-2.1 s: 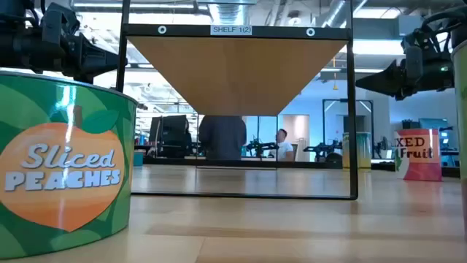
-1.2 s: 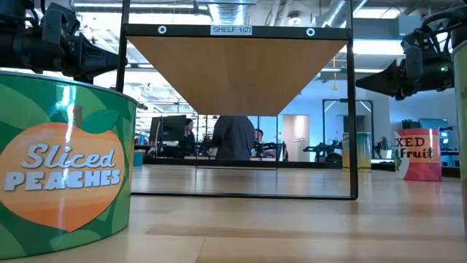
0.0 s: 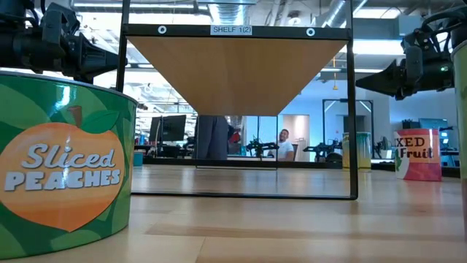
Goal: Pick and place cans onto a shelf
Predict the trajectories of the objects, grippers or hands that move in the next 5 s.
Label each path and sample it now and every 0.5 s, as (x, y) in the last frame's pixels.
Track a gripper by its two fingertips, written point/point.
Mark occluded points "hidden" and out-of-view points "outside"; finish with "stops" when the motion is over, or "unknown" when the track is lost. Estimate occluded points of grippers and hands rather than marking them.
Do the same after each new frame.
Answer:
pink mixed fruit can: (418, 155) (418, 155) (418, 155) (418, 155) (418, 155) (418, 155) (418, 155) (415, 154) (402, 148) hidden hidden
robot's left gripper: (127, 63)/(127, 63) (127, 64)/(127, 64) (127, 64)/(127, 64) (127, 64)/(127, 64) (127, 64)/(127, 64) (126, 61)/(126, 61) (126, 60)/(126, 60) (126, 60)/(126, 60) (126, 60)/(126, 60) (126, 58)/(126, 58) (126, 53)/(126, 53)
robot's right gripper: (356, 81)/(356, 82) (357, 62)/(357, 64) (354, 39)/(354, 39) (356, 71)/(356, 71) (365, 91)/(365, 91) (394, 109)/(394, 110) (410, 119)/(409, 119) (417, 140)/(415, 136) (375, 102)/(375, 102) (307, 28)/(307, 28) (275, 60)/(275, 60)

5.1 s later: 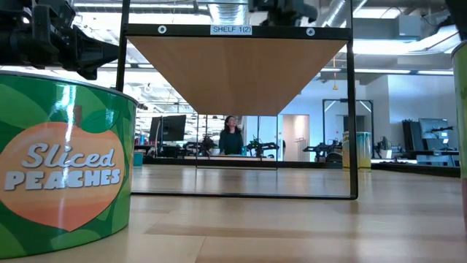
robot's left gripper: (126, 54)/(126, 54) (126, 55)/(126, 55) (126, 54)/(126, 54) (126, 53)/(126, 53) (125, 48)/(125, 48) (125, 52)/(125, 52) (125, 56)/(125, 56) (127, 66)/(127, 66) (134, 93)/(134, 93) (137, 115)/(137, 115) (138, 140)/(140, 141)
robot's right gripper: (276, 67)/(276, 67) (272, 71)/(271, 72) (266, 70)/(264, 70) (269, 52)/(268, 52) (262, 3)/(262, 4) outside outside outside (393, 29)/(393, 29) (342, 50)/(342, 50) (332, 50)/(332, 50)

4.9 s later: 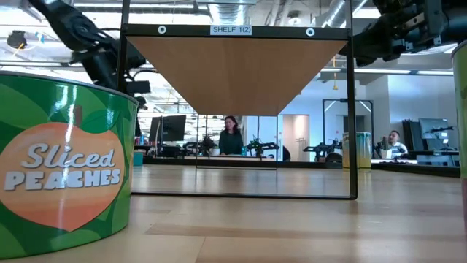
short teal can: (133, 159) (133, 159) (134, 149) (142, 99) hidden hidden hidden hidden hidden hidden hidden
robot's left gripper: (138, 135)/(139, 136) (133, 153)/(135, 158) (133, 157)/(133, 157) (142, 91)/(142, 91) (186, 39)/(186, 39) (259, 55)/(259, 55) (267, 79)/(267, 79) (266, 82)/(266, 82) (267, 81)/(268, 80) (258, 32)/(258, 32) (192, 28)/(191, 28)
robot's right gripper: (333, 49)/(333, 50) (331, 44)/(331, 44) (330, 42)/(330, 42) (330, 43)/(330, 43) (330, 43)/(330, 43) (331, 45)/(331, 45) (331, 46)/(331, 46) (331, 46)/(331, 46) (331, 46)/(331, 46) (332, 51)/(332, 51) (323, 72)/(323, 72)

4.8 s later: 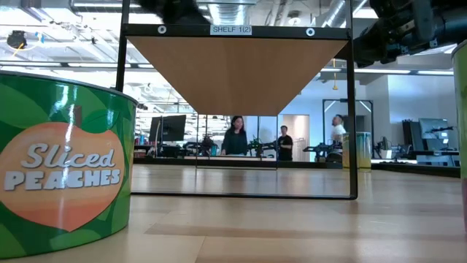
yellow and green can: (357, 151) (357, 151) (357, 151) (356, 151) (357, 134) (358, 118) (320, 12) hidden hidden hidden hidden
robot's left gripper: (219, 35)/(219, 35) (161, 41)/(161, 40) (152, 42)/(152, 42) stops
robot's right gripper: (328, 56)/(328, 56) (326, 94)/(329, 95) (339, 127)/(349, 123) (345, 140)/(352, 136) (346, 136)/(347, 136) (349, 89)/(349, 89) outside (276, 21)/(275, 22) (272, 30)/(272, 31) (267, 37)/(267, 37) (266, 38)/(265, 40)

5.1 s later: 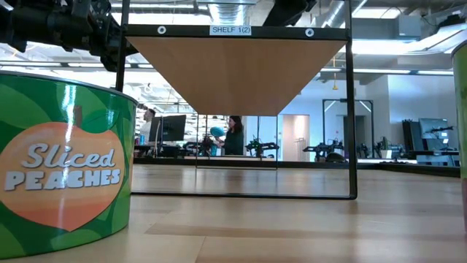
robot's left gripper: (152, 45)/(152, 44) (152, 45)/(152, 45) (151, 45)/(151, 45) (151, 46)/(151, 46) (143, 40)/(142, 39) (127, 57)/(127, 57) (104, 107)/(104, 105) (87, 138)/(86, 139) (85, 147)/(84, 149) (84, 147)/(83, 148) (85, 133)/(85, 133)
robot's right gripper: (265, 37)/(264, 40) (269, 12)/(267, 20) (309, 3)/(308, 4) (319, 40)/(319, 40) (328, 57)/(328, 58) (326, 70)/(326, 70) (322, 75)/(322, 75) stops

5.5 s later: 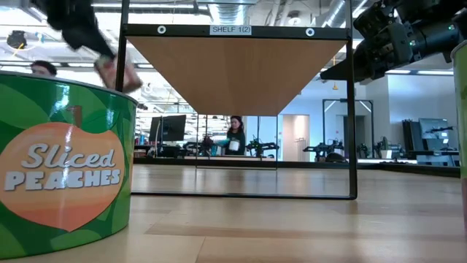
red patterned can: (118, 74) (164, 22) (216, 2) (247, 11) hidden hidden hidden hidden hidden hidden hidden
robot's left gripper: (115, 59)/(115, 59) outside outside (256, 15)/(256, 15) (261, 36)/(261, 36) (261, 40)/(261, 40) (258, 41)/(258, 41) (258, 42)/(258, 42) (263, 41)/(263, 39) (260, 39)/(260, 37) (255, 11)/(255, 9)

